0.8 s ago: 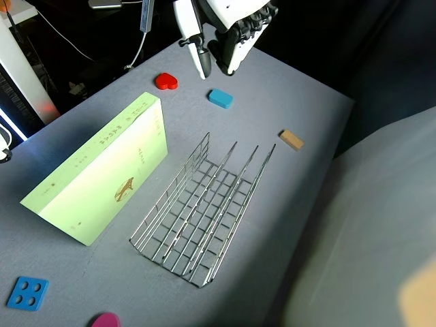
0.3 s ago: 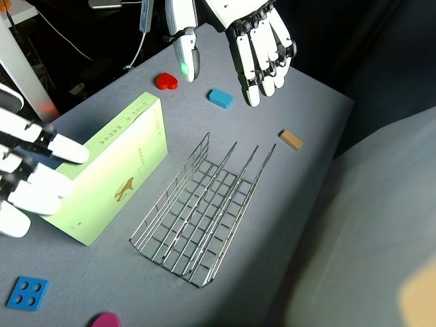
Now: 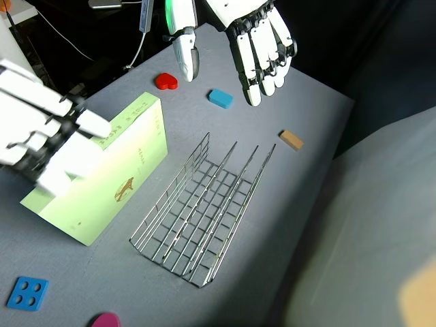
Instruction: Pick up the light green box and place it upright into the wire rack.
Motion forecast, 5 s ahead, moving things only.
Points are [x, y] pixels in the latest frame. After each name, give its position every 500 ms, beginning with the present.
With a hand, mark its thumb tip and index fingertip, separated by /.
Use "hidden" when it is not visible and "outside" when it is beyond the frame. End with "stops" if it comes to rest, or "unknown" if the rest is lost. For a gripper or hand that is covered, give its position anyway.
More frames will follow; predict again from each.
light green box: [108, 168] [108, 168] [108, 168] [108, 168] [108, 168] [100, 165] [93, 159] [98, 147] [120, 141] [146, 144] [164, 149]
left robot hand: [68, 106]/[108, 132] [106, 112]/[149, 123] [107, 125]/[157, 139] [110, 131]/[163, 145] [109, 135]/[161, 148] [103, 136]/[137, 146] [98, 128]/[122, 138] [101, 110]/[132, 121] [121, 100]/[159, 109] [142, 101]/[186, 106] [157, 112]/[202, 112]
right robot hand: [190, 80]/[255, 104] [193, 76]/[258, 101] [195, 64]/[260, 86] [197, 58]/[260, 78] [200, 56]/[261, 75] [200, 55]/[261, 75] [200, 55]/[258, 75] [207, 52]/[264, 70] [212, 49]/[268, 67] stops

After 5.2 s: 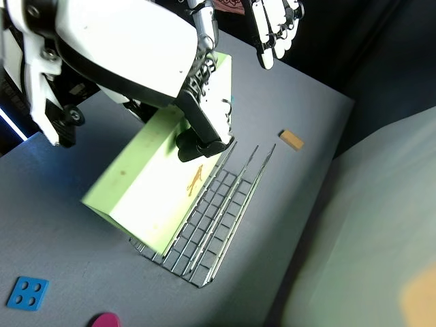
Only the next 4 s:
light green box: [171, 151] [178, 157] [182, 171] [184, 181] [184, 187] stops
left robot hand: [162, 119]/[207, 117] [167, 128]/[210, 127] [174, 143]/[211, 144] [179, 153]/[211, 155] [179, 157]/[210, 161] [172, 154]/[207, 158] [158, 142]/[198, 148] [144, 131]/[190, 138] [60, 140]/[112, 147]
right robot hand: [212, 49]/[268, 68] [212, 49]/[268, 67] [207, 50]/[265, 69] [196, 48]/[258, 69] [189, 46]/[253, 69] [182, 45]/[247, 70] [170, 45]/[238, 72] [159, 44]/[229, 74] [163, 45]/[216, 57]

